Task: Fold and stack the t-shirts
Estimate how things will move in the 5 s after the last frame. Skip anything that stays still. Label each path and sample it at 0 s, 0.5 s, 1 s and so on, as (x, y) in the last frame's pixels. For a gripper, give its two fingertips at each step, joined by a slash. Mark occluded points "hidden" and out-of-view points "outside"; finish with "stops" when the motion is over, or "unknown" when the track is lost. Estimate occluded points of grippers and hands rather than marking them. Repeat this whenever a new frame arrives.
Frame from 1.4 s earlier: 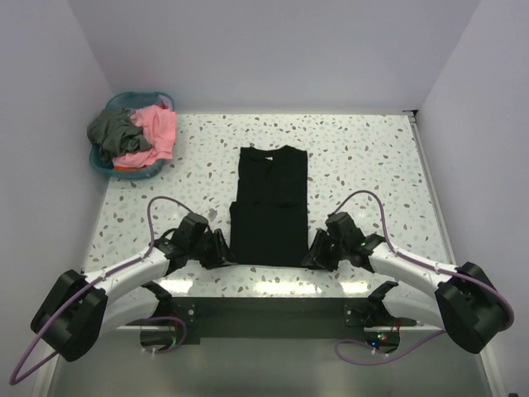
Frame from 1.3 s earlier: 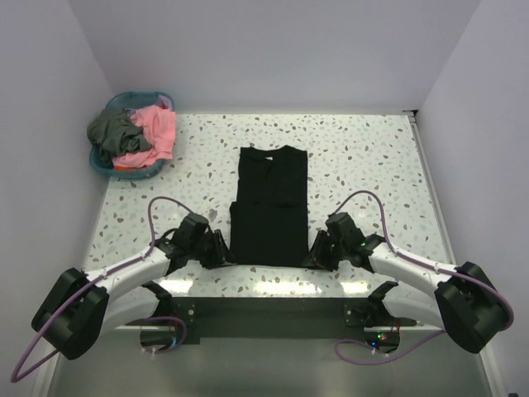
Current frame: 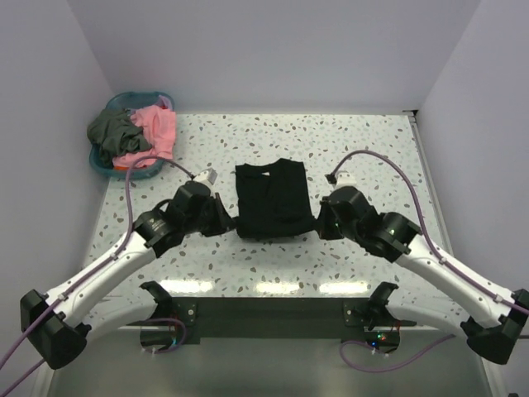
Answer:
black t-shirt: (273, 200) (271, 191) (270, 181) (269, 179) (272, 181) (274, 182) (274, 182) (274, 183) (283, 177) (305, 168) (354, 192)
robot's left gripper: (235, 225)/(235, 225) (238, 169)/(238, 169) (221, 145)/(236, 136) (259, 169)/(259, 169) (254, 195)/(254, 195) (254, 196)/(254, 196) (254, 196)/(254, 196) (254, 196)/(254, 196) (252, 189)/(252, 189) (247, 183)/(248, 182) (248, 183)/(248, 183)
robot's right gripper: (315, 224)/(315, 224) (308, 158)/(308, 158) (299, 148)/(315, 151) (282, 183)/(287, 183) (286, 196)/(292, 197) (294, 176)/(313, 179) (283, 174)/(301, 175) (292, 178)/(292, 178) (306, 177)/(307, 177) (324, 169)/(325, 170) (374, 201)/(375, 202)

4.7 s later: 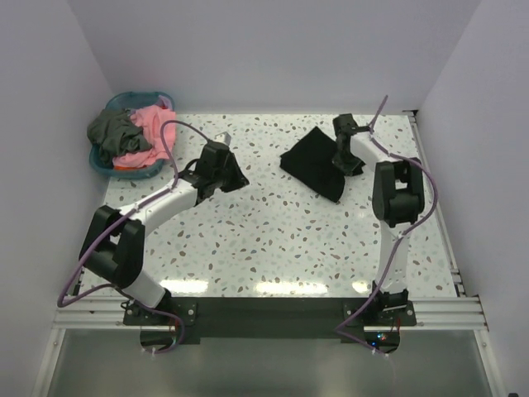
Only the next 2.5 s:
black t-shirt: (320, 163) (383, 218) (399, 236) (407, 245) stops
robot's left gripper: (247, 182)/(247, 182) (248, 190)/(248, 190) (249, 195)/(249, 195) (248, 193)/(249, 193) (236, 193)/(240, 192) (223, 206)/(227, 205)
robot's right gripper: (344, 174)/(345, 174) (400, 236)/(401, 237) (422, 256)/(425, 265) (410, 219)/(428, 244) (289, 197)/(318, 199) (271, 204)/(298, 200)

